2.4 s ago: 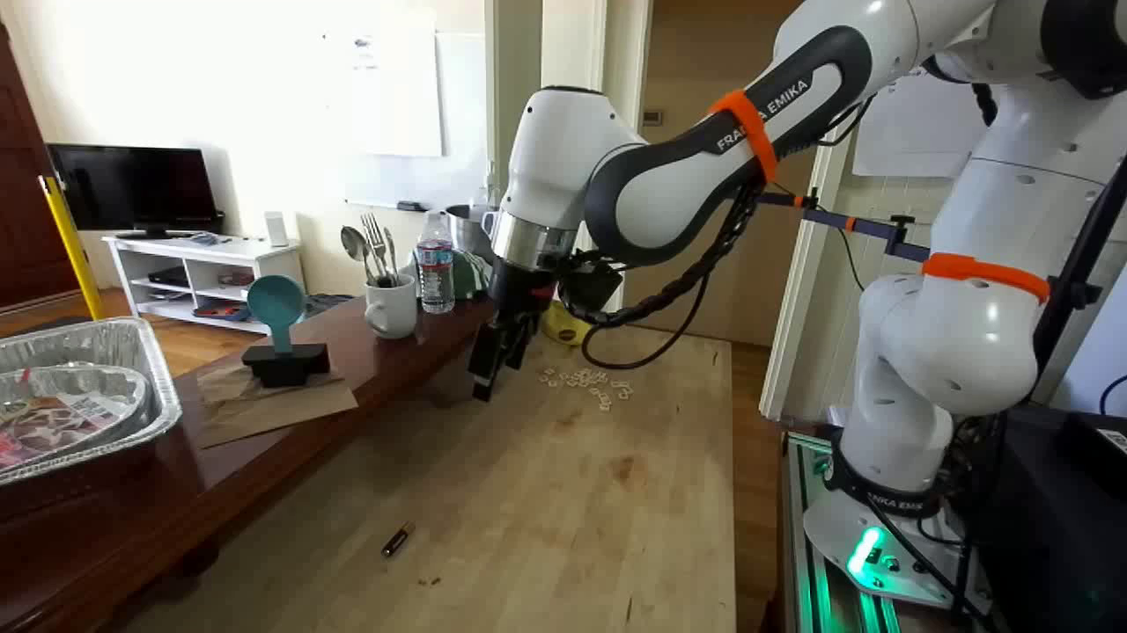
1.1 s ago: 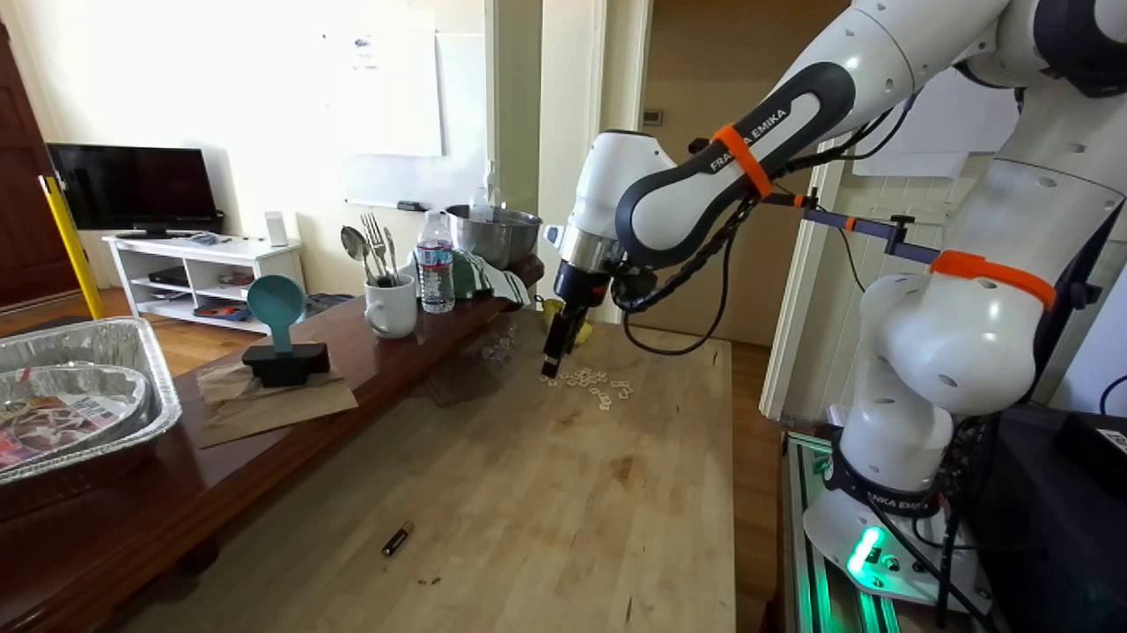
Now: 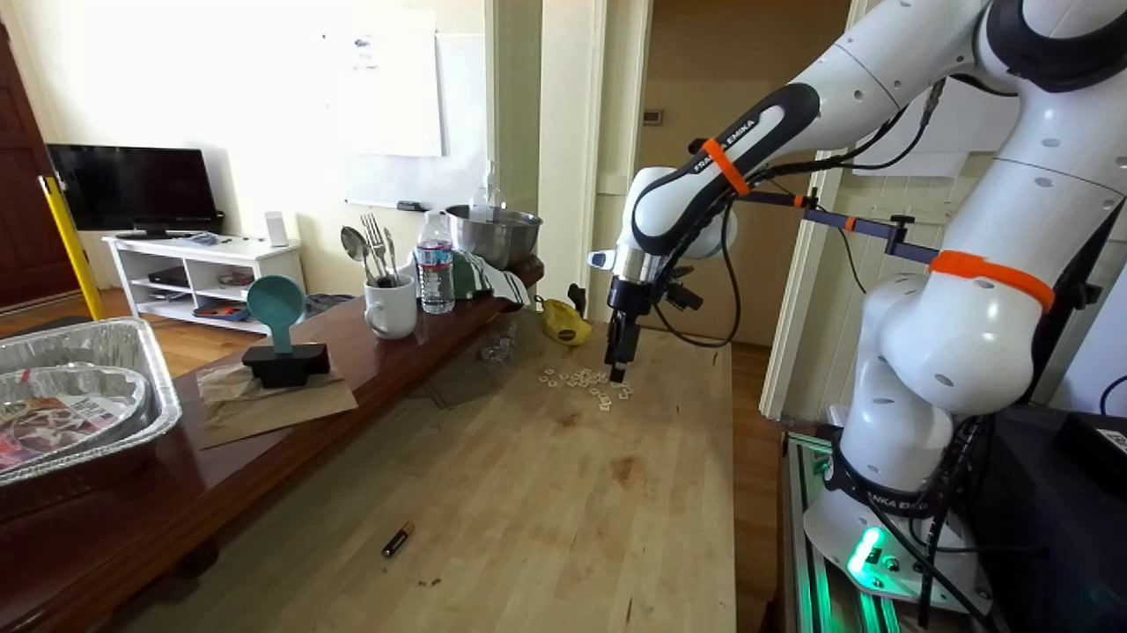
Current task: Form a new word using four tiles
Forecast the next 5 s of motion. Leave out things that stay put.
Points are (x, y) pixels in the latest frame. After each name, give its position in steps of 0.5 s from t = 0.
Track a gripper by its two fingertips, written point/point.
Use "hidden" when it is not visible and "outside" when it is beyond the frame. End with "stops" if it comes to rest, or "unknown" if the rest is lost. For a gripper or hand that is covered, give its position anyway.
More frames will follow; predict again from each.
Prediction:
small cream letter tile: (604, 406) (604, 406) (604, 406) (604, 406) (604, 406) (604, 406) (601, 409) (593, 417) stops
gripper: (610, 365)/(616, 381) (608, 371)/(620, 392) (613, 380)/(617, 387) (606, 383)/(606, 384) (604, 391)/(604, 391) (604, 398)/(604, 399) (601, 405)/(601, 406) (593, 412)/(593, 412) (583, 420)/(583, 421) (575, 398)/(575, 398) (587, 390)/(587, 390)

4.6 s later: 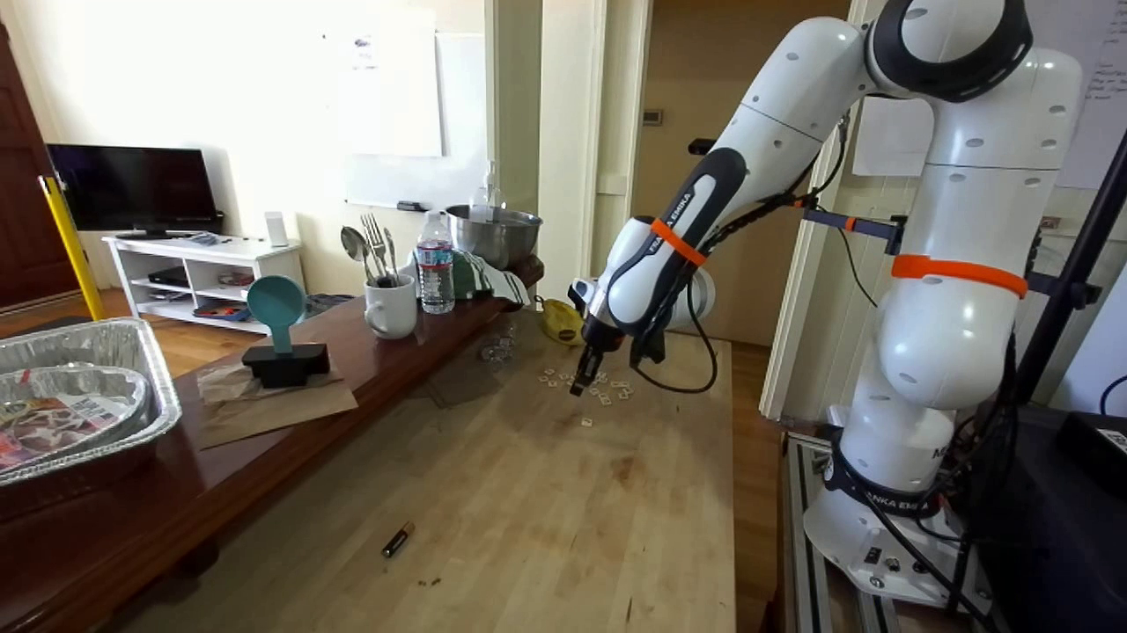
gripper: (575, 393)/(575, 393) (591, 391)/(591, 391) (605, 400)/(605, 401) (610, 397)/(610, 397) (608, 394)/(608, 395) (606, 396)/(606, 396) (604, 392)/(604, 392) (599, 399)/(599, 399) stops

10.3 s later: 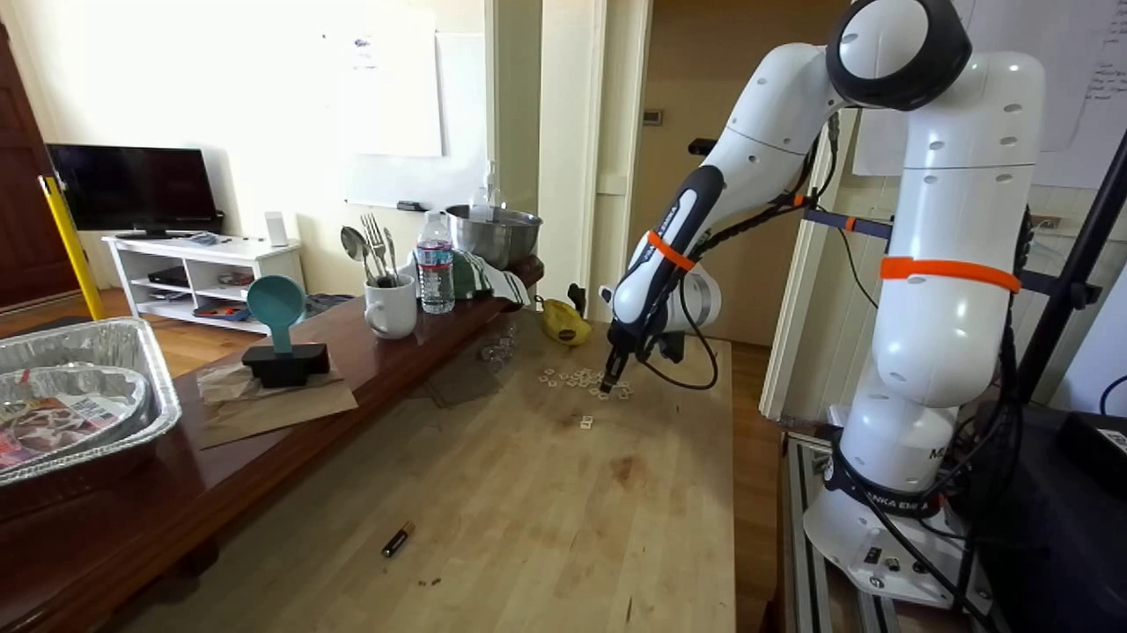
small cream letter tile: (604, 396) (603, 398) (597, 404) (591, 408) stops
gripper: (604, 390)/(604, 390) (605, 396)/(605, 396) (598, 401)/(598, 401) (593, 407)/(593, 407) (592, 400)/(592, 400) (589, 398)/(588, 399) (591, 405)/(591, 405) stops

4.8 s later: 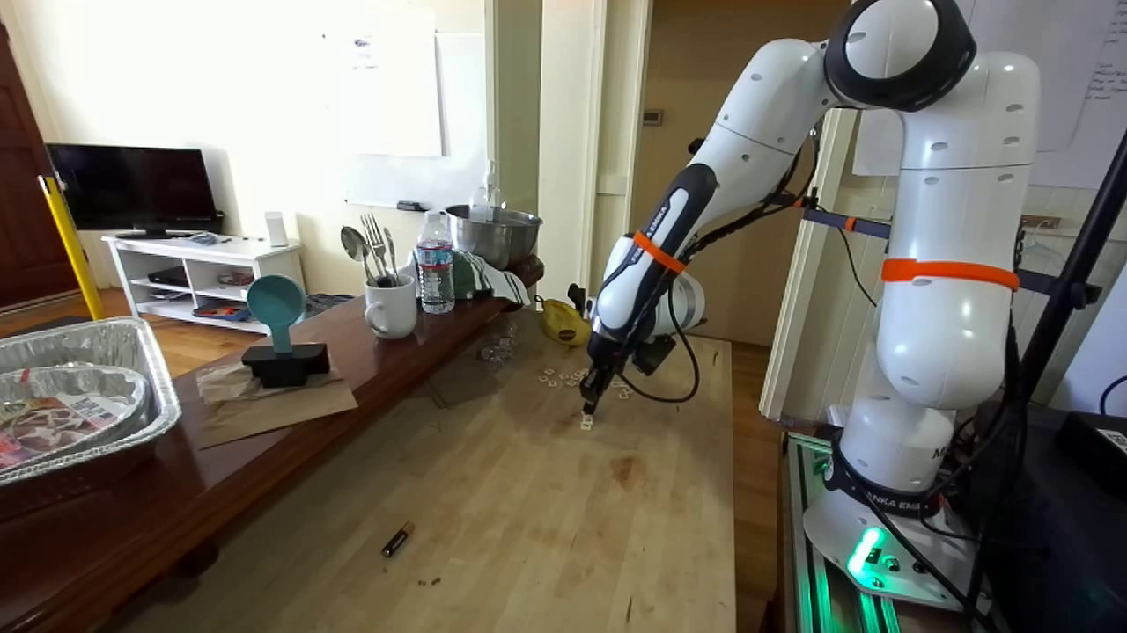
gripper: (589, 411)/(589, 412) (589, 416)/(589, 416) (589, 417)/(589, 417) (587, 408)/(586, 408) (583, 386)/(583, 386) (594, 378)/(594, 378) (599, 380)/(599, 380) (593, 381)/(593, 382) (590, 387)/(589, 387) stops

